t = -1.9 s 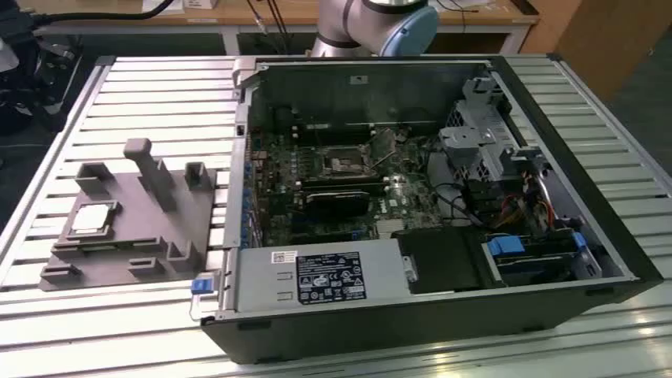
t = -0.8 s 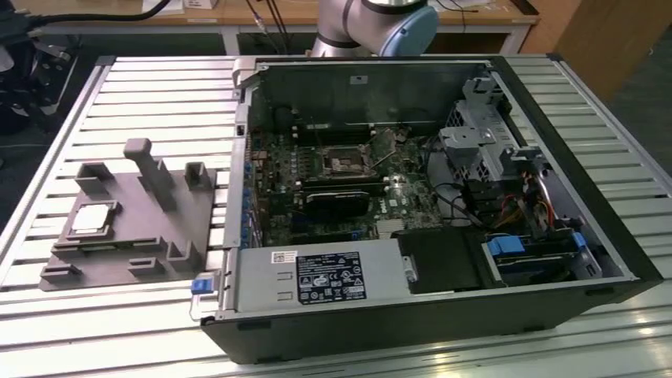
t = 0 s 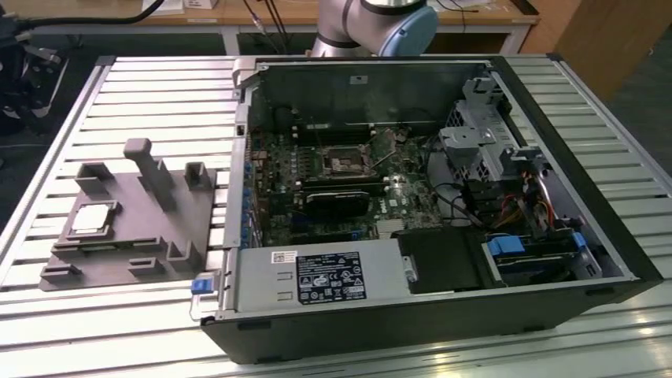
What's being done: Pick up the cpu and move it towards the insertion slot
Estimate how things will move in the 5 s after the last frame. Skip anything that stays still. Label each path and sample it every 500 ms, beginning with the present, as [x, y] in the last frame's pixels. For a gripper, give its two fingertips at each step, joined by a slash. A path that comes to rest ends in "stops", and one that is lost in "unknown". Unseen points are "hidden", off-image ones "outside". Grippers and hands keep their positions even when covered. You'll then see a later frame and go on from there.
gripper: [48, 132]/[47, 132] [48, 133]/[47, 133] [48, 134]/[48, 134] [49, 135]/[48, 135] [50, 137]/[49, 137] [51, 139]/[50, 139] [59, 140]/[44, 141] [68, 141]/[36, 142] [76, 141]/[29, 143] stops

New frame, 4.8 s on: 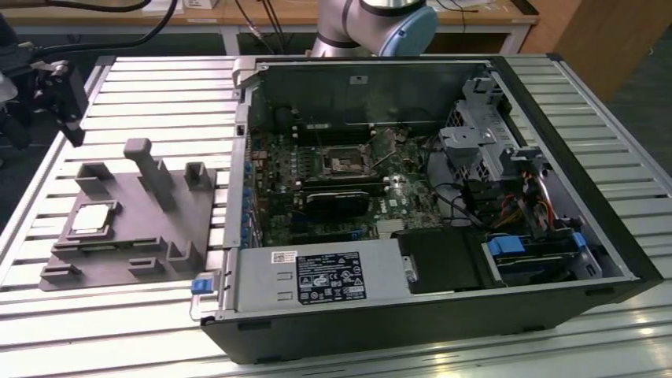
gripper: [79, 144]/[30, 146] [80, 146]/[31, 148] [86, 146]/[24, 149] [88, 148]/[20, 152] [86, 154]/[18, 158] [87, 160]/[21, 163] [87, 166]/[28, 169] [90, 171]/[32, 174] [93, 174]/[35, 178] [95, 178]/[38, 181] [95, 181]/[40, 184]

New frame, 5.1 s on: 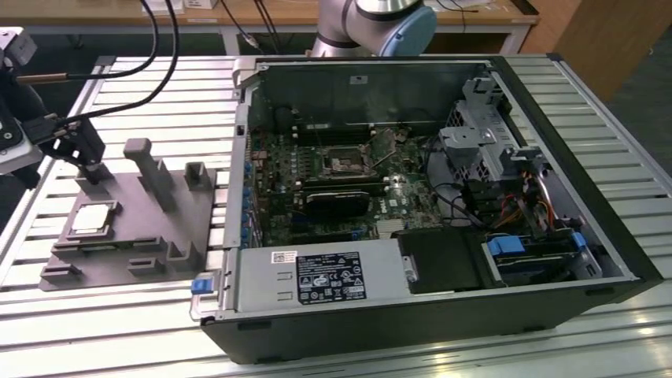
gripper: [95, 181]/[40, 185] [96, 183]/[41, 187] [97, 185]/[42, 188] [97, 186]/[42, 189] [98, 188]/[43, 191] [99, 191]/[45, 194] [100, 193]/[47, 196] [101, 195]/[48, 198] [102, 197]/[49, 200] stops

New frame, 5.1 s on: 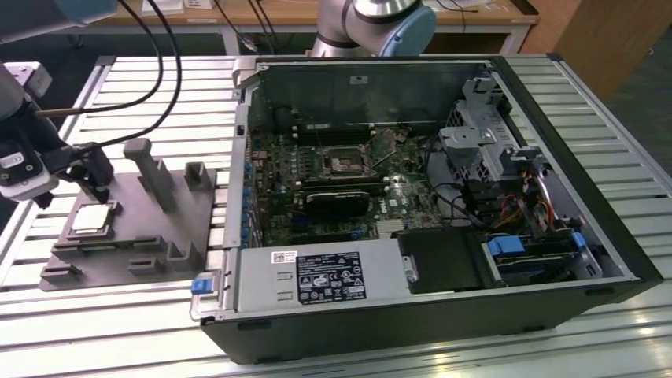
gripper: [104, 200]/[53, 204] [106, 202]/[54, 205] [107, 204]/[55, 207] [108, 206]/[57, 210] [108, 207]/[58, 211] [109, 209]/[59, 212] [112, 212]/[62, 216] [113, 215]/[63, 218] [113, 217]/[64, 220] [115, 219]/[66, 222] [114, 221]/[69, 224]

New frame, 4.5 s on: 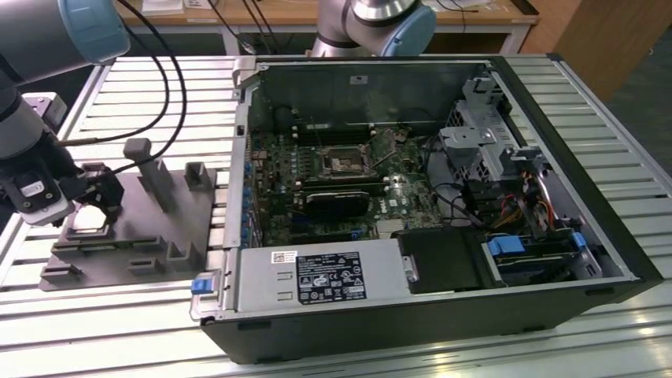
silver square CPU: [90, 218] [91, 218] [91, 218] [91, 218] [91, 218] [90, 217] [90, 216] [89, 215] [88, 213] [84, 210] [80, 206]
gripper: [115, 219]/[66, 222] [114, 221]/[69, 224] [114, 221]/[72, 224] [113, 222]/[76, 224] [111, 222]/[79, 224] [111, 221]/[80, 223] [111, 221]/[80, 223] [110, 220]/[79, 222] [108, 218]/[77, 220] [105, 214]/[73, 216] [102, 210]/[69, 212]

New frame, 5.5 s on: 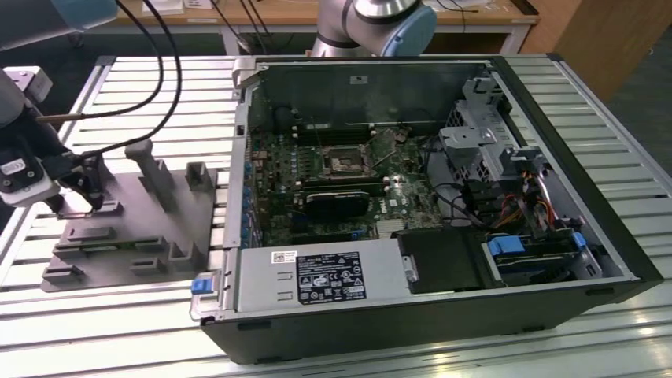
silver square CPU: [77, 203] [73, 199] [70, 195] [67, 192] [66, 191] [64, 189] [61, 187] [58, 184] [56, 181] [53, 178] [52, 177]
gripper: [98, 206]/[65, 208] [95, 202]/[61, 204] [92, 198]/[58, 200] [90, 196]/[55, 198] [89, 194]/[54, 196] [88, 193]/[53, 195] [85, 190]/[50, 192] [82, 187]/[46, 189] [79, 184]/[43, 186] [77, 181]/[41, 184] [76, 180]/[39, 182]

